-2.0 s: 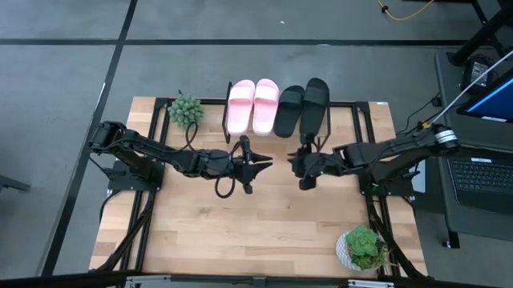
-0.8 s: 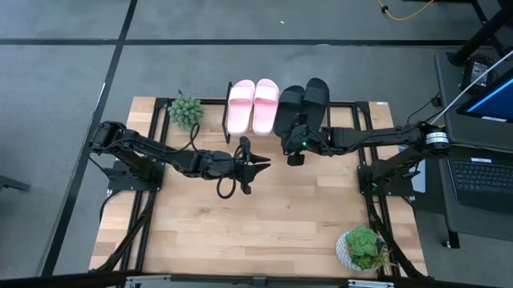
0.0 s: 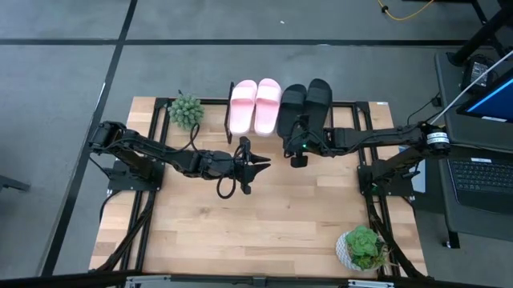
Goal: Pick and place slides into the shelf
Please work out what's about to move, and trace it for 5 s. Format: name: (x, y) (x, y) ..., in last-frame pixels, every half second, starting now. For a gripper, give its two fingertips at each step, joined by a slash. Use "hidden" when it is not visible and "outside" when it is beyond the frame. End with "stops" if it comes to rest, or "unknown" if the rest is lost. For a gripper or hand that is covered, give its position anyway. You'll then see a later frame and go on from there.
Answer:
robot's right gripper: (286, 137)/(286, 136) (286, 136)/(286, 136) (284, 136)/(284, 136) (283, 136)/(283, 136) (282, 137)/(282, 130) (294, 129)/(295, 120) (313, 129)/(314, 125) (310, 142)/(311, 139) (312, 143)/(314, 134) (313, 139)/(315, 131) (311, 136)/(311, 135)

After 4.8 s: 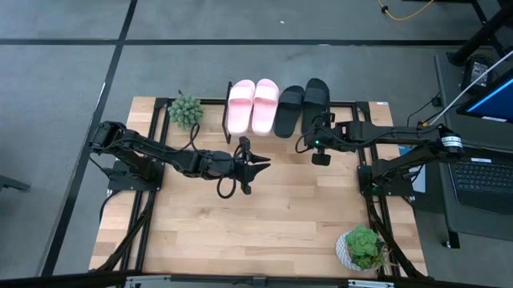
robot's right gripper: (313, 136)/(313, 135) (311, 135)/(311, 134) (312, 130)/(312, 130) (311, 124)/(311, 123) (311, 127)/(312, 126) (315, 130)/(315, 129) (315, 131)/(315, 128) (313, 134)/(313, 130) (313, 137)/(314, 126) (308, 119)/(311, 110) (324, 94)/(325, 94)

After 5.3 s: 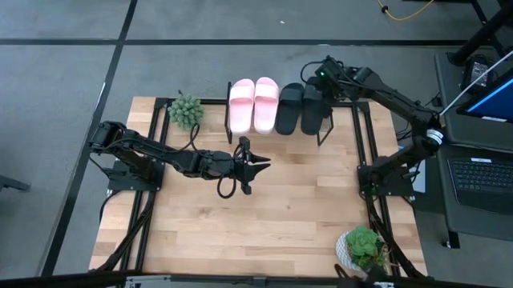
black slide sandal: (313, 106) (309, 106) (306, 105) (303, 105) stops
black slide sandal: (289, 109) (285, 109) (282, 109) (279, 109) stops
pink slide sandal: (241, 106) (238, 106) (235, 106) (232, 106) stops
pink slide sandal: (266, 105) (262, 105) (259, 105) (255, 105) stops
black metal shoe rack: (279, 113) (276, 113) (273, 113) (269, 113) stops
robot's left gripper: (271, 160)/(271, 164) (271, 160)/(271, 164) (271, 160)/(271, 164) (271, 160)/(271, 164) (271, 160)/(271, 163) (268, 150)/(268, 150) (255, 142)/(255, 142) (238, 136)/(238, 136) (216, 142)/(216, 142) (211, 141)/(211, 141) (210, 141)/(210, 141)
robot's right gripper: (328, 93)/(328, 93) (321, 95)/(321, 95) (317, 95)/(317, 95) (312, 93)/(312, 93) (315, 89)/(315, 88) (326, 89)/(326, 89) (316, 125)/(316, 125) (307, 148)/(307, 148) (300, 163)/(300, 163) (300, 164)/(300, 164) (301, 157)/(301, 157)

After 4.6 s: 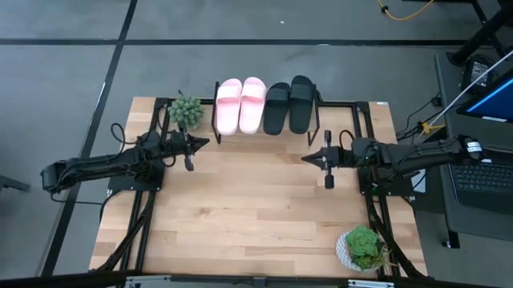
robot's right gripper: (301, 161)/(301, 160) (301, 158)/(301, 158) (301, 158)/(301, 158) (300, 160)/(300, 160) (300, 161)/(300, 161) (301, 171)/(301, 171) (308, 180)/(307, 178) (320, 185)/(320, 182) (329, 188)/(328, 186) stops

